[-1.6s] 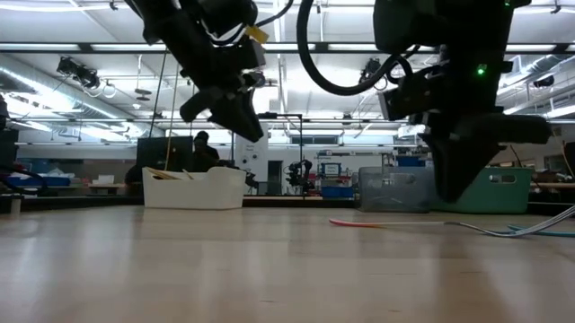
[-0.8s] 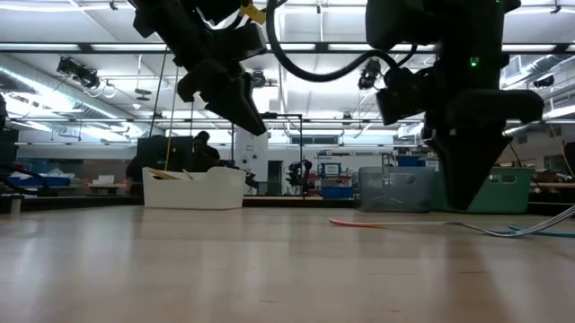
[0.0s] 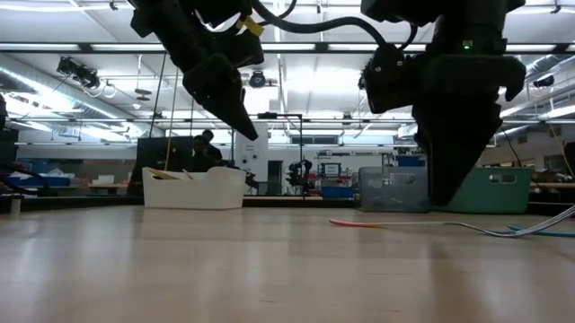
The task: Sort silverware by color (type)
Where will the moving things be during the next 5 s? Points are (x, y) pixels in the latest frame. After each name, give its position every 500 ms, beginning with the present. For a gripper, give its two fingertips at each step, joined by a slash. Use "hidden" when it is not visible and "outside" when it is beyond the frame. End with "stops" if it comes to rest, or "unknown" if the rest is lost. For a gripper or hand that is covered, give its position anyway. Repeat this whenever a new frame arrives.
red-handled fork: (454, 223) (454, 223) (451, 223) (431, 200) (402, 178) (374, 146) (363, 127) (361, 125) (364, 122) (366, 110) (366, 68)
robot's left gripper: (255, 138)/(254, 138) (254, 138)/(254, 138) (255, 134)/(251, 133) (277, 138)/(271, 137) (299, 153)/(299, 139) (312, 146)/(319, 130) (315, 142)/(320, 132) (324, 141)/(324, 141) (328, 135)/(328, 135) (324, 138)/(324, 137) (338, 104)/(339, 103)
robot's right gripper: (437, 203)/(435, 204) (449, 227)/(447, 227) (448, 231)/(447, 231) (430, 205)/(429, 205) (416, 186)/(415, 186) (384, 147)/(383, 147) (371, 127)/(371, 127) (371, 124)/(370, 123) (371, 119)/(363, 102) (378, 78)/(376, 68) (387, 54)/(394, 55)

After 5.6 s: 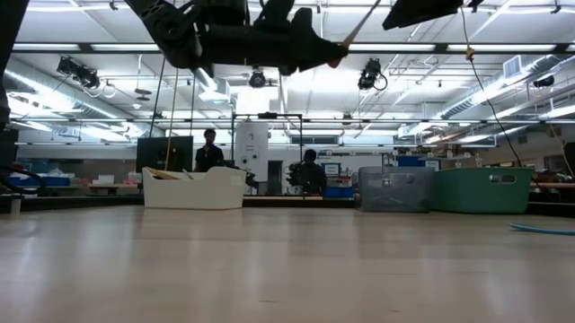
red-handled fork: (366, 18) (362, 23) (341, 7) (336, 2) (335, 2) (336, 3) (339, 4) (341, 11) (345, 39) (356, 78) (373, 107)
robot's left gripper: (346, 53)/(347, 53) (340, 56)/(340, 56) (330, 34)/(331, 34) (327, 27)/(328, 27) (332, 22)/(333, 22) (329, 27)/(329, 26) (331, 33)/(331, 33) (329, 51)/(337, 47) (335, 82)/(342, 81) (323, 133)/(326, 133) (320, 138)/(323, 138)
robot's right gripper: (386, 29)/(400, 27) (373, 37)/(384, 37) (326, 12)/(334, 16) outside/(348, 2) outside/(346, 5) outside/(334, 4) outside (332, 7)/(332, 7) (332, 34)/(332, 34) (346, 85)/(347, 85) (365, 114)/(366, 114)

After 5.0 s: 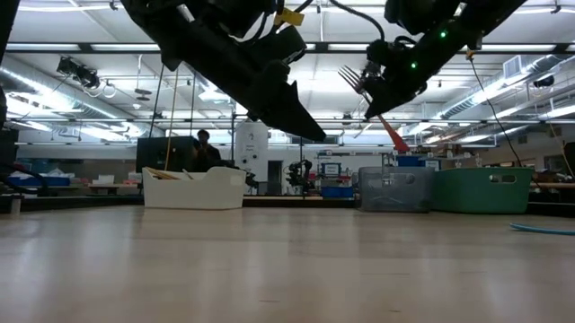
red-handled fork: (374, 109) (394, 123) (415, 135) (438, 144) (464, 152) (476, 162) (482, 165) (482, 162) hidden hidden hidden
robot's right gripper: (367, 115)/(367, 115) (383, 126)/(383, 126) (408, 140)/(408, 140) (434, 151)/(434, 151) (459, 159)/(460, 159) (478, 174)/(478, 174) (473, 167)/(473, 167) (481, 170)/(481, 169) (485, 175)/(486, 174) (480, 178)/(485, 173) (470, 162)/(476, 158)

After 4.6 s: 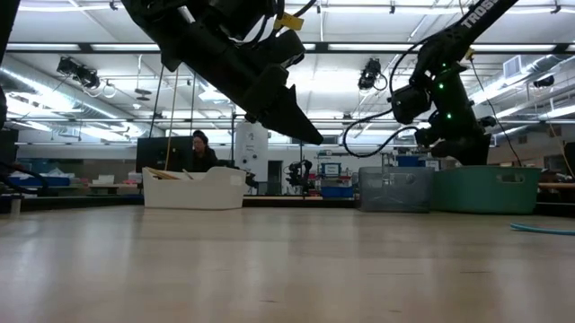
teal-handled fork: (562, 232) (562, 232) (562, 232) (562, 232) (562, 232) (562, 232) (562, 232) (562, 232) (562, 232) (561, 231) (558, 218)
robot's left gripper: (317, 141)/(320, 142) (317, 141)/(320, 142) (317, 141)/(320, 142) (313, 147)/(315, 148) (304, 157)/(305, 159) stops
robot's right gripper: (479, 178)/(484, 173) (466, 160)/(472, 157) (446, 141)/(451, 141) (448, 133)/(453, 136) (466, 128)/(468, 133) (513, 125)/(513, 134) outside outside outside outside outside

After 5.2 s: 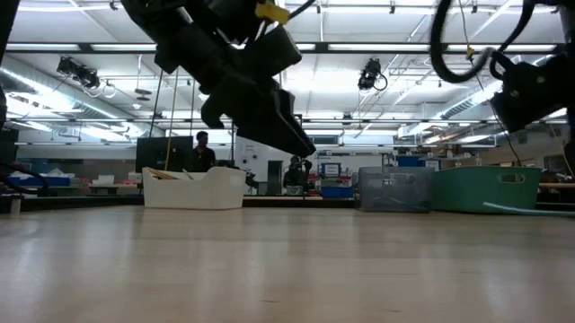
teal-handled fork: (557, 214) (515, 177) (473, 141) (443, 112) (433, 95) (423, 86) (413, 95) (390, 113) (373, 108) (367, 85) (364, 86)
robot's left gripper: (311, 153)/(305, 155) (333, 122)/(328, 127) (337, 114)/(327, 127) (348, 92)/(340, 107) (356, 67)/(345, 83) (351, 75)/(348, 80) (343, 92)/(342, 93) (338, 111)/(338, 111) (342, 100)/(342, 100) (344, 86)/(344, 85) (343, 86)/(343, 85)
robot's right gripper: outside outside (497, 180)/(497, 181) (446, 106)/(446, 107) (432, 95)/(432, 96) (420, 85)/(420, 87) (402, 87)/(401, 99) (379, 62)/(377, 80) (377, 51)/(378, 63) (388, 74)/(390, 81) (389, 75)/(390, 77)

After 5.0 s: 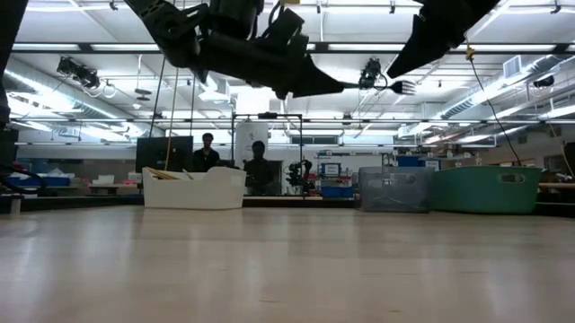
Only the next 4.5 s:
teal-handled fork: (364, 86) (365, 104) (367, 103) (374, 102) (377, 84) (373, 39) (370, 4) hidden (353, 3) (348, 9)
robot's left gripper: (343, 86)/(343, 85) (340, 102)/(340, 102) (341, 100)/(341, 100) (342, 98)/(343, 98) (337, 88)/(339, 89) (347, 58)/(350, 57) (353, 9)/(356, 6) outside outside (352, 5)/(352, 5)
robot's right gripper: (389, 75)/(390, 77) (372, 93)/(372, 91) (361, 106)/(359, 100) (358, 107)/(358, 107) (372, 95)/(372, 94) (351, 25)/(351, 25) outside outside outside outside

